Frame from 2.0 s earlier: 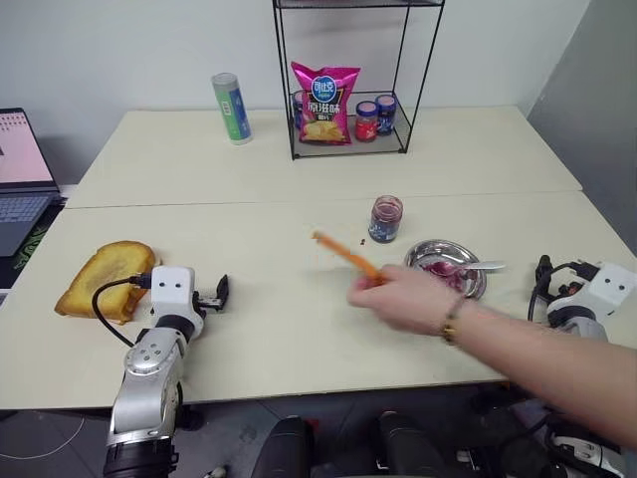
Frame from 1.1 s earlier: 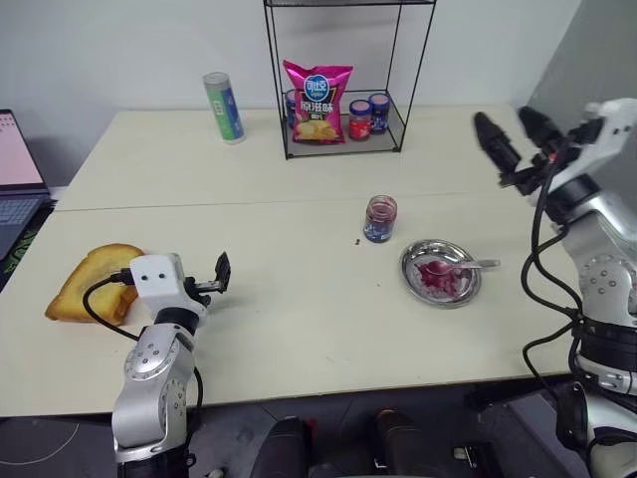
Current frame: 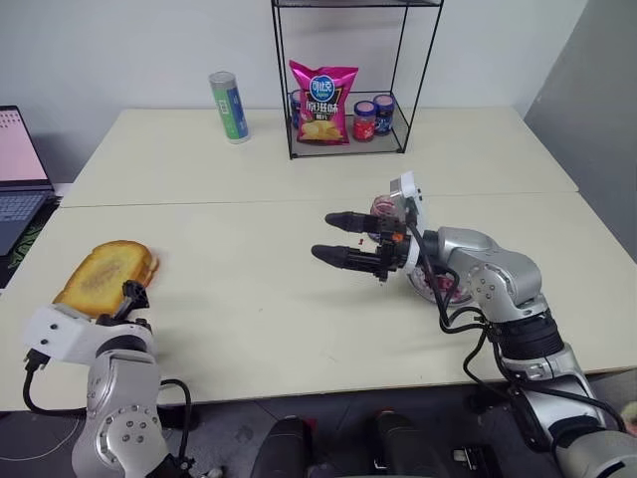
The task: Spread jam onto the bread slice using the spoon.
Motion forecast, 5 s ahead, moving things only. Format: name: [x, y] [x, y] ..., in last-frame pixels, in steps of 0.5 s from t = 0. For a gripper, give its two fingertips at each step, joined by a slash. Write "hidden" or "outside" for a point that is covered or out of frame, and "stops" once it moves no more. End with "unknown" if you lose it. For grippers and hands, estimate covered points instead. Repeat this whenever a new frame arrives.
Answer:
golden toasted bread slice: [107, 281] [107, 281] [107, 281] [108, 279] [110, 278] [179, 275] [265, 275] [305, 274] [315, 273] [325, 272] [324, 273]
left gripper: [110, 318]/[130, 283] [112, 315]/[136, 285] [108, 316]/[129, 289] [108, 315]/[111, 302] [105, 311]/[104, 306] [163, 298]/[163, 296] [236, 290]/[239, 292] [272, 279]/[278, 288] [280, 261]/[293, 282] [288, 243]/[308, 276] [341, 242]/[359, 285]
right gripper: [311, 250]/[324, 218] [312, 244]/[327, 217] [309, 246]/[324, 218] [308, 244]/[325, 216] [309, 241]/[326, 214] [324, 245]/[344, 219] [343, 252]/[365, 225] [375, 252]/[397, 232] [434, 250]/[450, 247] [493, 248]/[503, 262] [486, 245]/[494, 269]

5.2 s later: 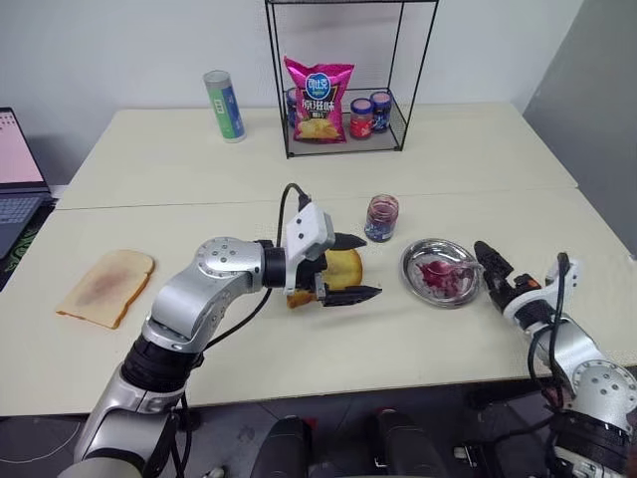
metal spoon: [462, 266] [462, 266] [462, 260] [450, 235] [420, 197] [399, 187] [387, 198] [385, 204] [390, 198] [397, 194] [403, 191]
left gripper: [367, 243]/[382, 291] [362, 247]/[377, 294] [353, 240]/[369, 286] [338, 226]/[357, 268] [324, 210]/[350, 246] [318, 206]/[347, 239] [318, 210]/[347, 242] [317, 210]/[347, 243] [317, 207]/[346, 240] [317, 203]/[347, 236] [319, 201]/[348, 235]
right gripper: [477, 243]/[485, 271] [481, 241]/[484, 266] [489, 238]/[488, 253] [475, 209]/[477, 221] [437, 163]/[441, 175] [404, 152]/[409, 163] [381, 168]/[386, 177] [381, 176]/[385, 184] [396, 169]/[400, 178] [410, 164]/[413, 174] [421, 161]/[424, 173]

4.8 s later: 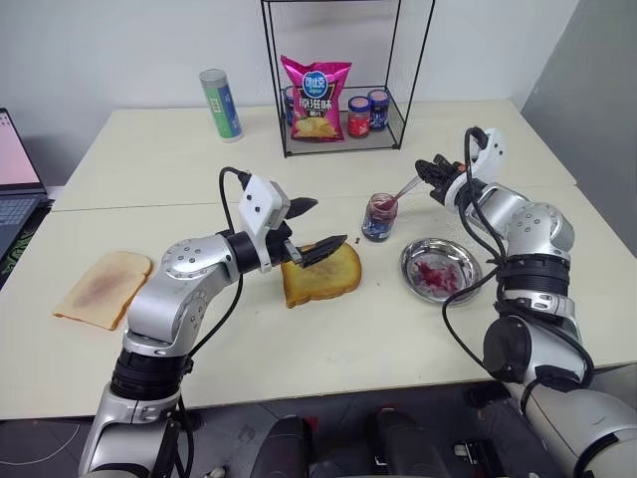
metal spoon: [401, 193] [405, 187] [413, 178] [358, 180] [313, 246] [338, 241] [328, 237] [315, 262] [344, 256] [329, 235] [338, 245]
left gripper: [318, 201]/[347, 235] [319, 201]/[348, 235] [320, 199]/[348, 235] [287, 224]/[315, 261] [249, 290]/[284, 320] [243, 282]/[276, 311] [243, 277]/[276, 307] [242, 277]/[275, 308] [244, 272]/[276, 302] [246, 268]/[277, 299] [247, 265]/[277, 297]
right gripper: [417, 162]/[420, 174] [426, 158]/[429, 171] [443, 152]/[443, 164] [384, 145]/[387, 159] [317, 207]/[321, 216] [341, 206]/[346, 216] [338, 199]/[343, 210] [325, 227]/[330, 237] [356, 224]/[360, 235] [346, 202]/[351, 212] [354, 214]/[358, 224]

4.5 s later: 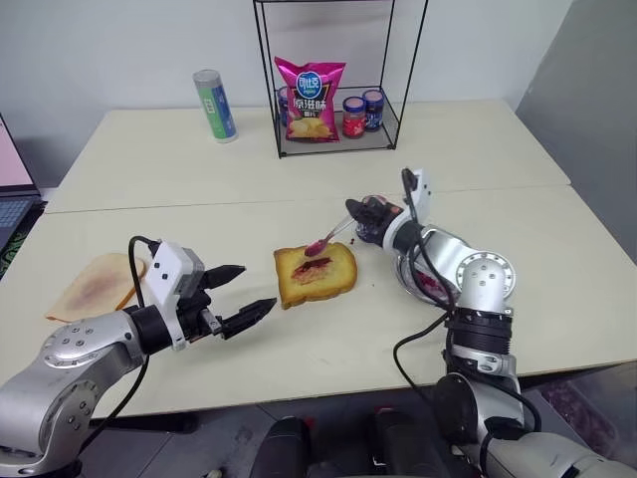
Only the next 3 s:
metal spoon: [329, 235] [338, 245] [346, 255] [387, 232] [452, 254] [467, 263] [469, 265]
left gripper: [246, 268]/[277, 299] [247, 265]/[277, 297] [248, 263]/[278, 295] [300, 239]/[318, 282] [361, 249]/[366, 299] [369, 253]/[372, 302] [361, 253]/[366, 302]
right gripper: [346, 202]/[351, 212] [354, 214]/[358, 224] [361, 225]/[365, 236] [410, 198]/[415, 211] [479, 226]/[482, 240] [499, 231]/[500, 245] [512, 220]/[512, 236]

